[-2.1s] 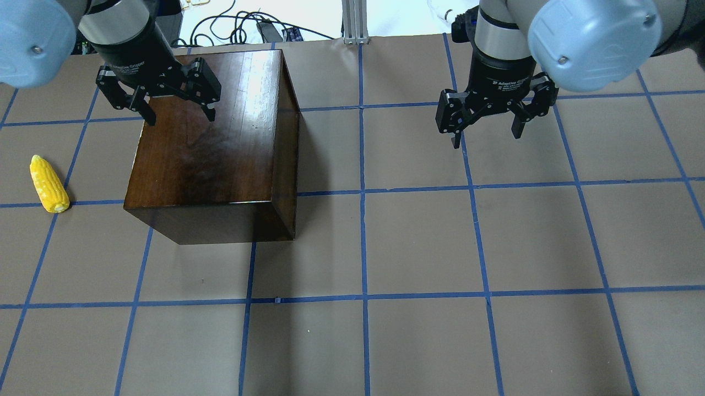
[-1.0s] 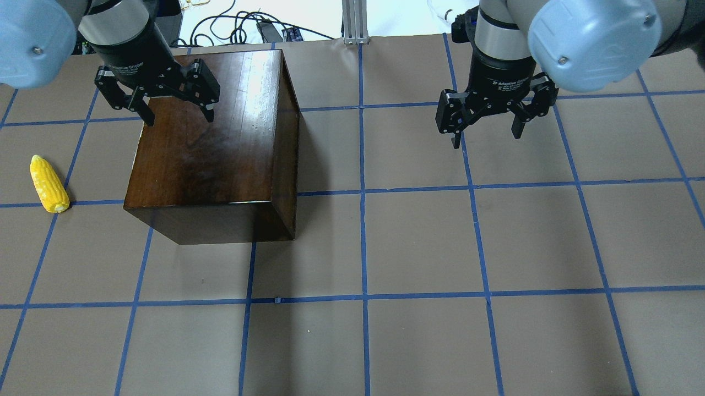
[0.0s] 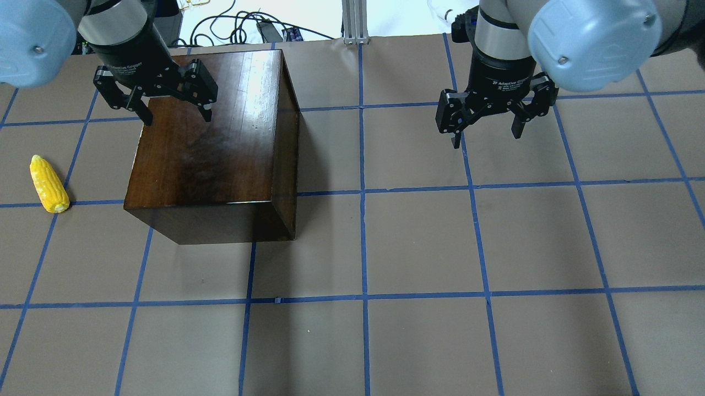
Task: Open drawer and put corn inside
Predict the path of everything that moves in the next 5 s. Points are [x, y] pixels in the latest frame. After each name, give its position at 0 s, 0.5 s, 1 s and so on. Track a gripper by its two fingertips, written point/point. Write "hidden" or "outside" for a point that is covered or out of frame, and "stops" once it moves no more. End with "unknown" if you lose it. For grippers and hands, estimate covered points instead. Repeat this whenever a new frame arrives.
robot's left gripper: [153, 121]/[207, 117] [153, 121]/[207, 117] [155, 120]/[209, 116] [156, 122]/[210, 117] [148, 119]/[202, 114] [97, 108]/[151, 99] [51, 103]/[99, 95] [44, 115]/[82, 109] [80, 130]/[111, 122] [103, 139]/[130, 129] [117, 146]/[141, 134]

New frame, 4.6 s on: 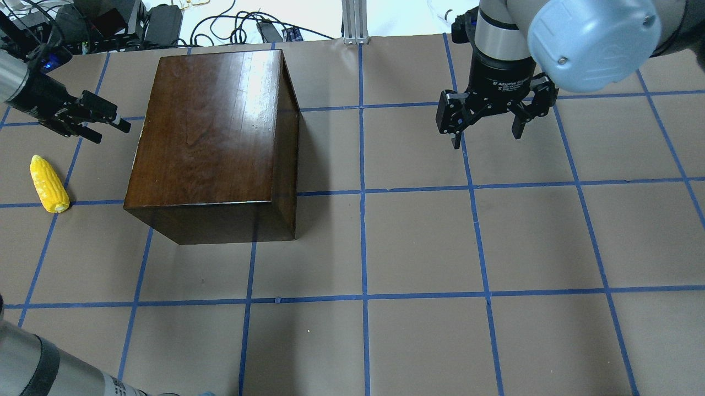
wooden drawer: hidden hidden hidden hidden hidden hidden [185, 146] [182, 146] [177, 147] [171, 147] [165, 147]
robot's left gripper: [107, 140]/[132, 129] [119, 147]/[143, 135] [124, 152]/[147, 140] [129, 153]/[151, 140] [134, 158]/[156, 145] [135, 161]/[157, 147] [132, 158]/[154, 146] [128, 157]/[151, 145] [123, 157]/[146, 145] [115, 156]/[139, 145] [107, 157]/[132, 146]

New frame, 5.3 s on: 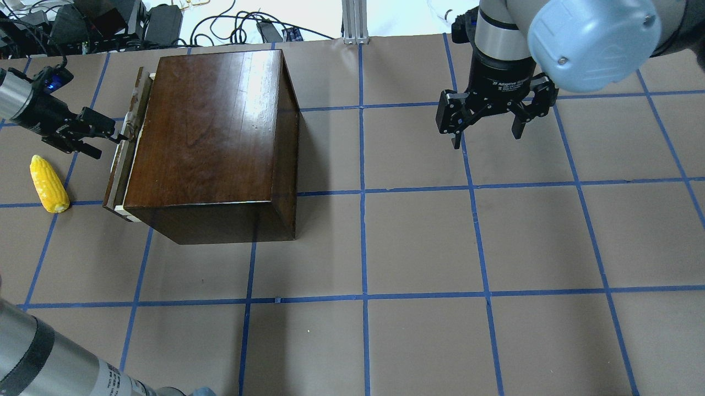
wooden drawer: [162, 147] [157, 148] [150, 148] [144, 149] [138, 150] [130, 151] stops
robot's left gripper: [103, 156]/[128, 144] [97, 154]/[122, 144] [87, 156]/[112, 145] [79, 156]/[106, 147] [71, 156]/[98, 147] [62, 160]/[90, 150] [56, 160]/[85, 151] [42, 160]/[71, 151] [9, 158]/[42, 146] [11, 172]/[44, 157] [14, 190]/[48, 171]

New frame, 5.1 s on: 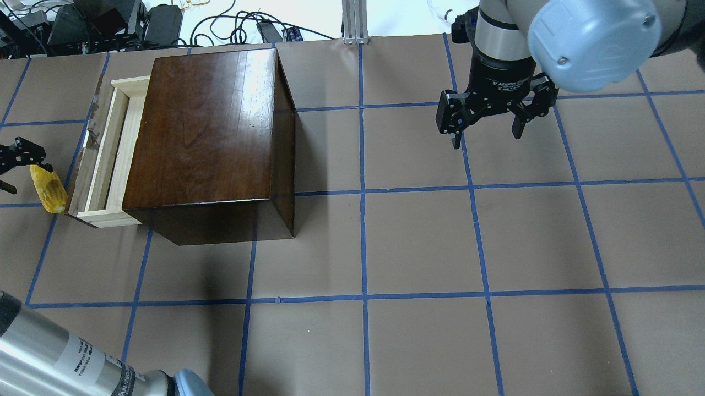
yellow corn cob: [49, 184] [49, 184] [53, 183] [54, 171] [41, 147] [30, 119] [35, 92] [81, 99] [109, 121] [120, 129] [126, 137]
robot's left gripper: [17, 190]/[51, 170] [32, 190]/[63, 169] [47, 188]/[62, 178] [48, 176]/[57, 171] [38, 148]/[47, 144] [18, 116]/[26, 114] [28, 93]/[37, 91] [81, 97]/[90, 95] [108, 122]/[116, 119] [121, 131]/[129, 129] [119, 136]/[137, 129]

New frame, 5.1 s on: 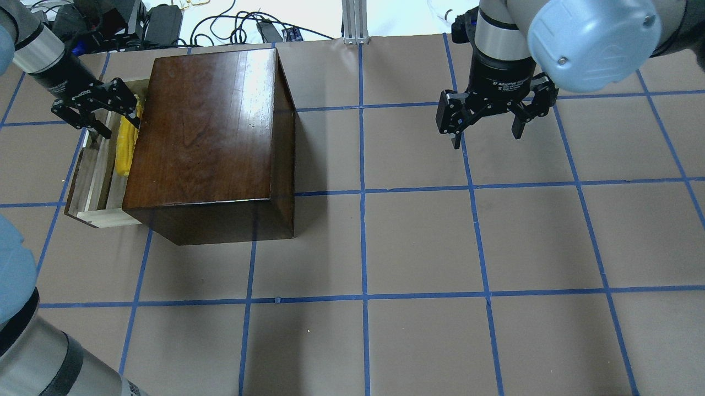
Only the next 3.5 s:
robot's left gripper: [112, 136]/[139, 126] [94, 123]/[134, 111] [98, 96]/[142, 87] [129, 88]/[177, 83] [154, 104]/[204, 100] [177, 122]/[228, 119] [170, 139]/[222, 140] [162, 143]/[215, 145]

